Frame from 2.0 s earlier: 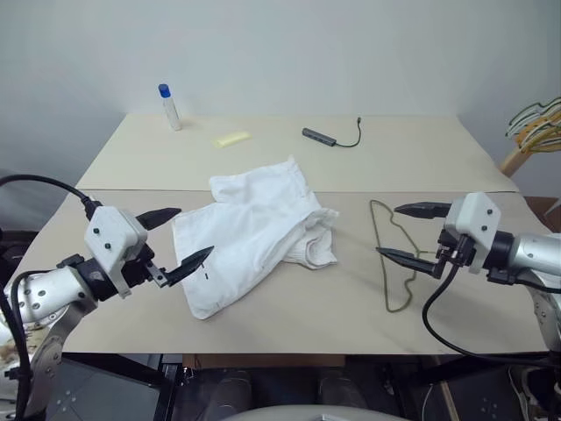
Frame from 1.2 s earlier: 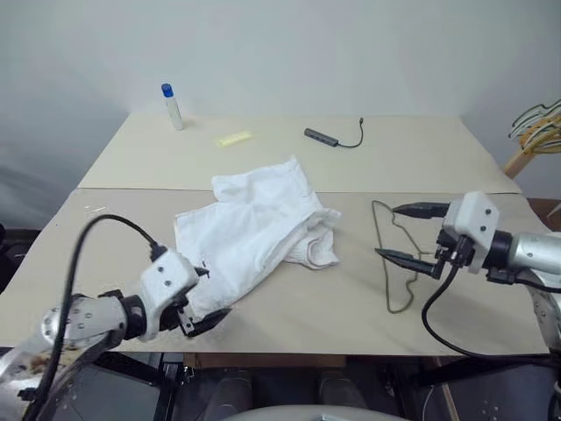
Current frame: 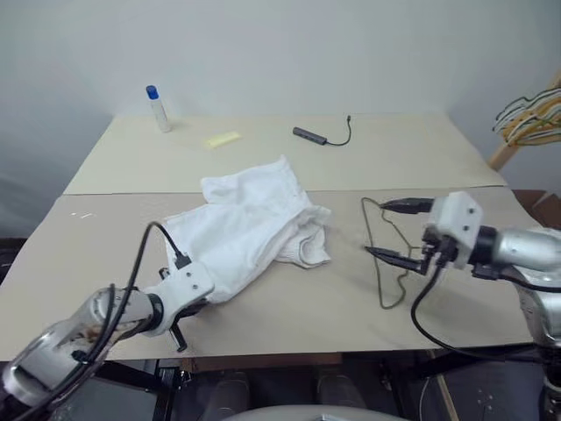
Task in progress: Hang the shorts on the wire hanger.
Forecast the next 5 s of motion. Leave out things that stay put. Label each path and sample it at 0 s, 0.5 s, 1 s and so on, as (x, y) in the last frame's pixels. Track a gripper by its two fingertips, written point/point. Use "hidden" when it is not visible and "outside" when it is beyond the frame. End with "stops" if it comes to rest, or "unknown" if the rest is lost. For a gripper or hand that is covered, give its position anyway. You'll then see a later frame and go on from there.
white shorts: (245, 229) (249, 223) (253, 223) (258, 224) (259, 170) (255, 72) (267, 117) (261, 198) (268, 229) (238, 149) (237, 65)
olive green wire hanger: (392, 251) (394, 251) (395, 250) (395, 250) (385, 245) (372, 237) (357, 232) (352, 232) (366, 236) stops
left gripper: (209, 296)/(211, 300) (196, 270)/(198, 274) (195, 271)/(197, 275) (194, 273)/(197, 277) outside outside (169, 64)/(171, 68) (183, 223)/(183, 227) (193, 307)/(192, 311) (143, 115)/(144, 120) outside
right gripper: (379, 206)/(364, 248) (320, 191)/(313, 228) (327, 207)/(323, 230) (341, 225)/(339, 233) outside outside (352, 84)/(351, 89) (327, 217)/(326, 223) (334, 260)/(333, 265) (314, 112)/(313, 116) (317, 22)/(314, 26)

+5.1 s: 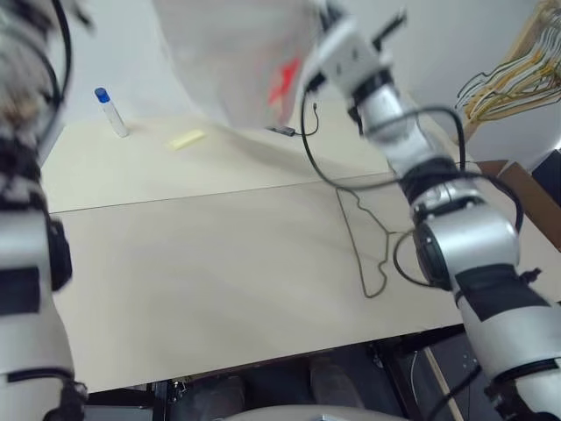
white shorts: (238, 48) (236, 172) (231, 216) (234, 251) (238, 269) (246, 275) (246, 275) (242, 276) (236, 278) (222, 281) (212, 286)
olive green wire hanger: (370, 239) (357, 233) (358, 235) (359, 237) (366, 240) (377, 244) (378, 244) (373, 243) (394, 179) (333, 172) (320, 170)
left gripper: outside (168, 189)/(170, 193) (186, 295)/(187, 300) (183, 357)/(184, 365) (174, 375)/(168, 389) (185, 325)/(159, 364) (232, 223)/(235, 252) (247, 219)/(250, 247) (260, 178)/(268, 203) (268, 161)/(275, 180) (270, 205)/(272, 217)
right gripper: (318, 7)/(316, 11) (309, 168)/(308, 173) (310, 217)/(311, 223) (314, 255)/(316, 260) (318, 281)/(321, 292) (346, 270)/(347, 302) (396, 246)/(381, 268) (383, 268)/(378, 275) (411, 216)/(408, 219) (385, 174)/(384, 179) (373, 165)/(371, 169)

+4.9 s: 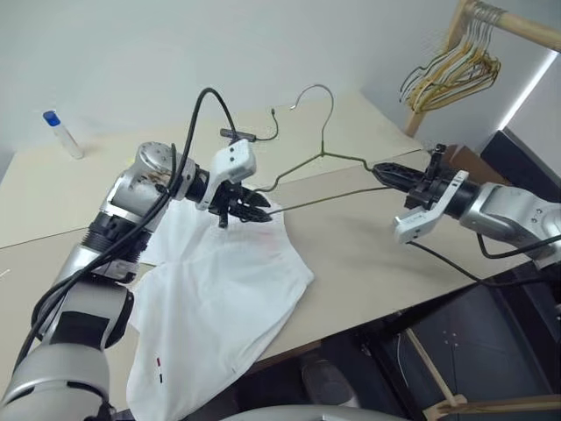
white shorts: (213, 286) (209, 288) (212, 285) (228, 280) (230, 280) (233, 280) (236, 280) (239, 278) (242, 274) (245, 267) (245, 261)
olive green wire hanger: (321, 171) (318, 168) (313, 182) (319, 183) (343, 203) (367, 223) (383, 240) (368, 235) (344, 221) (325, 197) (306, 176)
left gripper: (271, 205)/(273, 218) (267, 206)/(268, 210) (254, 202)/(254, 205) (257, 199)/(258, 203) (246, 196)/(249, 214) (234, 192)/(241, 225) (226, 189)/(235, 234) (225, 196)/(233, 241) (232, 178)/(239, 227) (245, 150)/(250, 201) (261, 141)/(258, 191)
right gripper: (373, 166)/(372, 170) (373, 161)/(371, 166) (381, 160)/(371, 189) (356, 189)/(353, 210) (371, 224)/(368, 238) (385, 258)/(383, 266) (392, 287)/(390, 289) (382, 285)/(381, 288) (369, 264)/(367, 267) (365, 231)/(362, 234) (358, 202)/(355, 205)

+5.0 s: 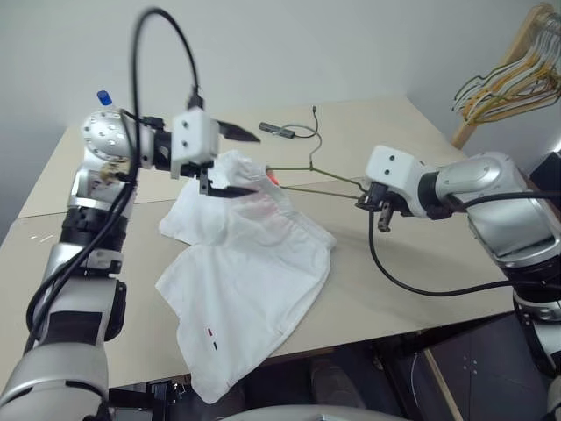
white shorts: (245, 261) (234, 268) (231, 270) (226, 274) (226, 275) (228, 272) (225, 272) (252, 261) (272, 261) stops
olive green wire hanger: (306, 176) (302, 181) (293, 162) (295, 154) (289, 159) (287, 158) (288, 156) (273, 175) (266, 193) (260, 192) (259, 195)
left gripper: (261, 141)/(258, 191) (259, 188)/(260, 194) (241, 185)/(243, 189) (242, 188)/(244, 192) (238, 190)/(240, 195) (236, 189)/(238, 194) (236, 187)/(238, 191) (226, 203)/(228, 207) (221, 216)/(223, 220) (218, 216)/(219, 220) (216, 213)/(217, 217)
right gripper: (358, 202)/(355, 205) (354, 204)/(352, 209) (398, 175)/(380, 196) (317, 235)/(297, 250) (287, 250)/(284, 253) (298, 247)/(295, 250) (275, 245)/(273, 247) (322, 219)/(320, 222) (337, 208)/(335, 210) stops

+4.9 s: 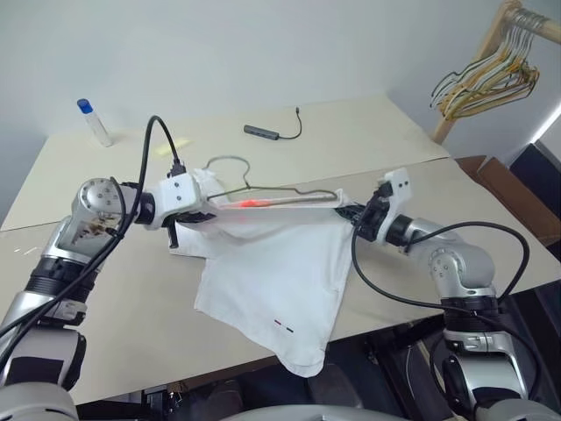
white shorts: (273, 261) (275, 260) (284, 261) (275, 262) (261, 255) (266, 246) (266, 247) (271, 253) (272, 259) (272, 255) (276, 248)
olive green wire hanger: (259, 194) (260, 197) (261, 201) (235, 203) (221, 200) (232, 183) (237, 184) (238, 194) (238, 202) (244, 196) (253, 186)
left gripper: (215, 212)/(216, 217) (219, 215)/(221, 219) (222, 207)/(224, 211) (197, 210)/(199, 214) (174, 215)/(176, 219) (193, 196)/(195, 201) (196, 196)/(198, 201) (198, 203)/(199, 207) (199, 209)/(201, 213) (206, 204)/(208, 208) (215, 194)/(216, 198)
right gripper: (336, 207)/(334, 210) (341, 206)/(339, 209) (360, 205)/(352, 215) (366, 203)/(365, 210) (377, 184)/(359, 215) (329, 180)/(317, 211) (315, 193)/(312, 198) (327, 198)/(325, 202) (331, 191)/(328, 200) (322, 168)/(314, 193) (306, 180)/(299, 199)

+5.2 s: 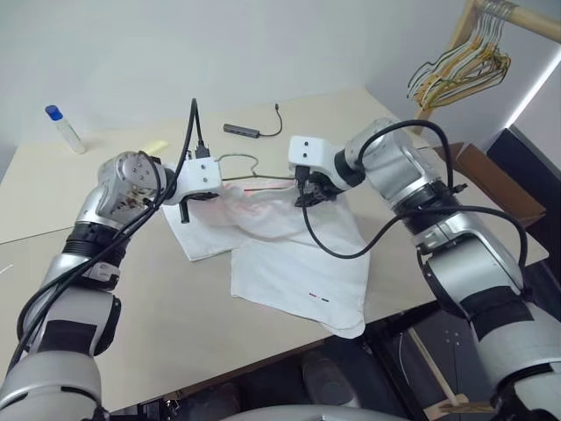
white shorts: (279, 246) (280, 247) (290, 253) (326, 247) (420, 224) (498, 210) (507, 225) (509, 233) (513, 238) stops
olive green wire hanger: (257, 182) (266, 182) (303, 185) (388, 176) hidden hidden hidden hidden hidden hidden hidden
left gripper: (217, 190)/(219, 195) (221, 188)/(223, 199) (224, 149)/(232, 184) (216, 73)/(243, 112) (251, 56)/(280, 95) (279, 44)/(310, 81) (277, 47)/(309, 85) (277, 48)/(310, 88) (280, 52)/(312, 92) (280, 54)/(311, 95) (280, 55)/(309, 97)
right gripper: (299, 196)/(295, 205) (304, 197)/(301, 201) (332, 216)/(329, 221) (387, 225)/(386, 228) outside outside outside outside outside outside outside

